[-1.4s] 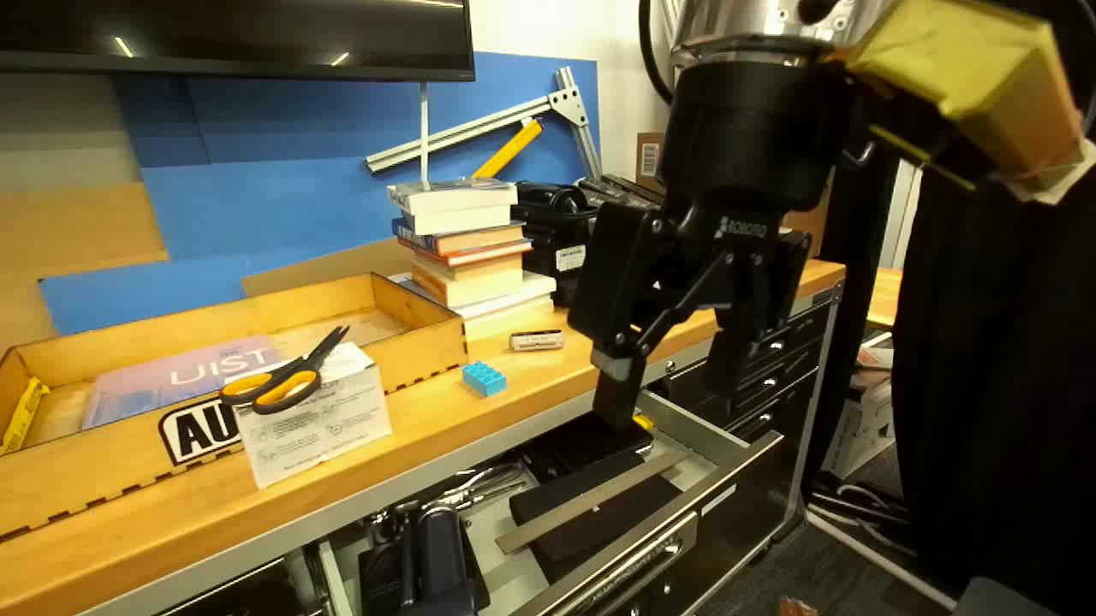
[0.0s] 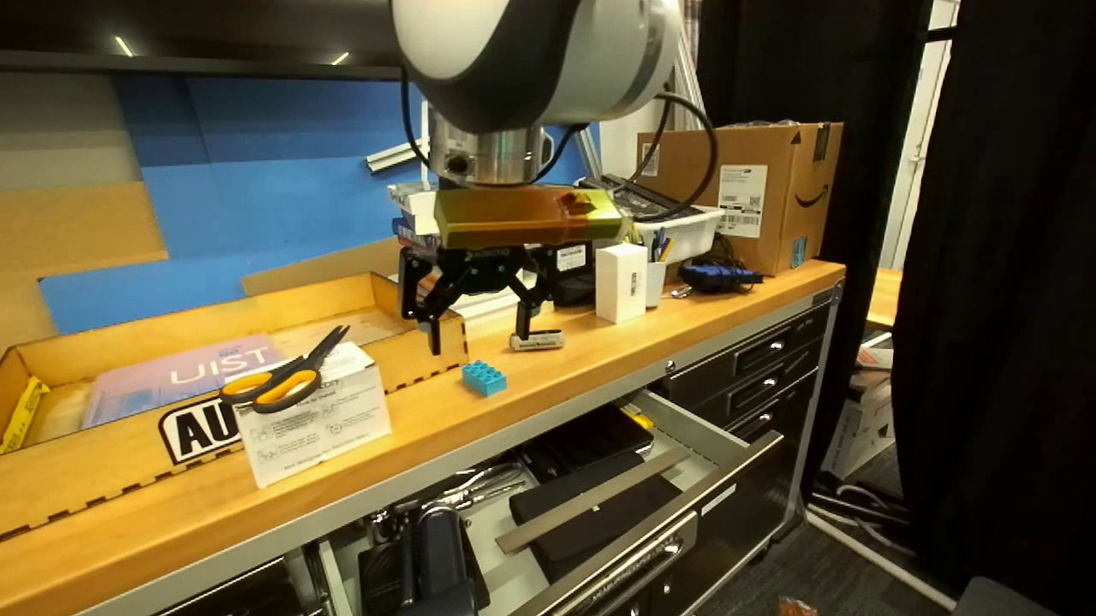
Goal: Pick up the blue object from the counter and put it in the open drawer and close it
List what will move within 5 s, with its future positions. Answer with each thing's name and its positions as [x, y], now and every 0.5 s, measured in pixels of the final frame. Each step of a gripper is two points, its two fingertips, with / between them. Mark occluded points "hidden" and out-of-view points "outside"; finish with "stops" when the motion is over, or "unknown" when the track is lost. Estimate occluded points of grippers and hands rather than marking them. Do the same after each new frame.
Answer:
blue toy brick: [485, 378] [485, 378] [485, 378] [486, 378] [495, 378] [541, 415] [552, 486] [553, 518] [552, 525] [551, 525] hidden
black metal tool drawer: [553, 520] [553, 520] [553, 520] [553, 520] [553, 520] [553, 520] [553, 520] [553, 520] [553, 520] [553, 520] [526, 509]
gripper: [519, 335]/[440, 349] [484, 331]/[417, 341] [503, 352]/[440, 360] [516, 372]/[460, 379] [510, 380]/[485, 383] [554, 414]/[527, 418] [573, 495]/[544, 498] [608, 527]/[540, 537] [659, 547]/[571, 558] [687, 600]/outside [633, 601]/outside

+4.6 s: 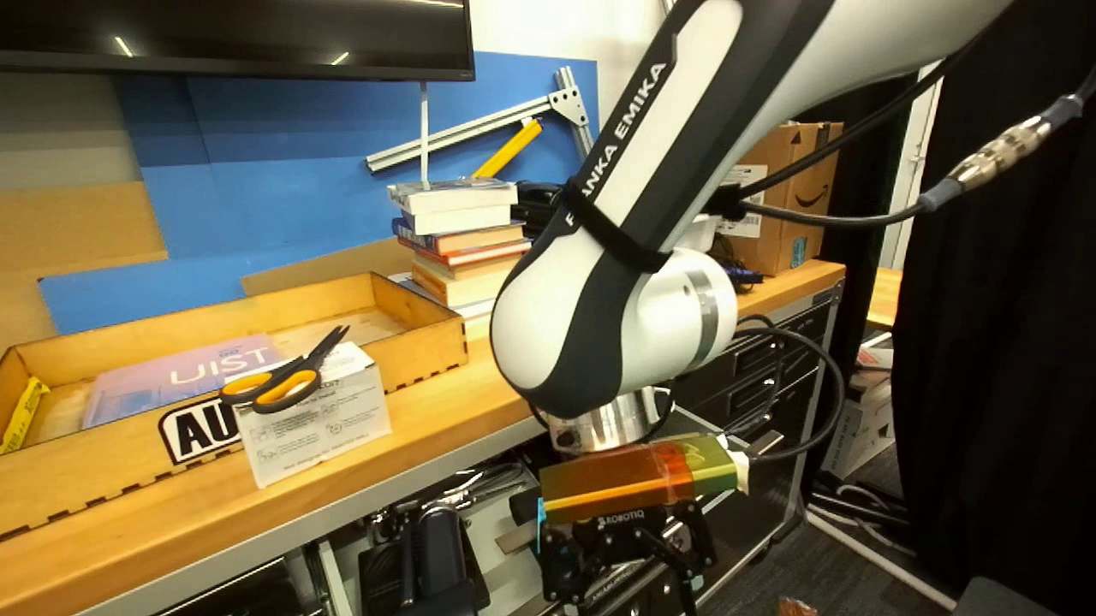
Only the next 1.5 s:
black metal tool drawer: [553, 520] [519, 506] [487, 491] [483, 489]
gripper: [687, 614]/outside [613, 588]/[529, 603] [534, 524]/[462, 536] [501, 528]/[425, 540]

